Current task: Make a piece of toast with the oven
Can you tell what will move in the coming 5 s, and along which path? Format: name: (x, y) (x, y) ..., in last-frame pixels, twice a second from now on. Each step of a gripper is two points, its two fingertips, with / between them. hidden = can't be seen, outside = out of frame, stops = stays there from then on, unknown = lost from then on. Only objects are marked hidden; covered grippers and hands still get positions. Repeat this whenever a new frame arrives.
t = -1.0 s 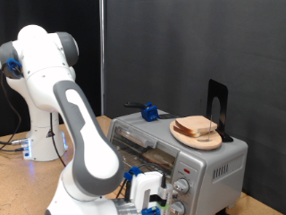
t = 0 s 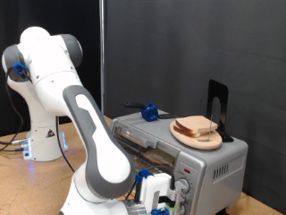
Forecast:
gripper: outside/(182, 203) outside/(182, 205) (179, 213)/(179, 201) (179, 213)/(177, 201) (178, 213)/(177, 201) outside/(177, 198) outside/(175, 195) outside/(175, 195) outside/(177, 195) (178, 212)/(180, 202) (179, 207)/(179, 207)

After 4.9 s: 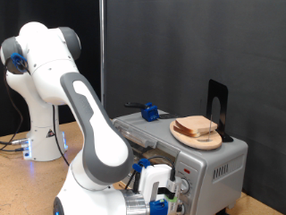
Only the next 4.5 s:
gripper: (179, 208)/(179, 207) (179, 208)/(179, 205) outside/(178, 201) outside/(177, 199) outside/(178, 198) outside/(179, 202) (177, 213)/(178, 210) stops

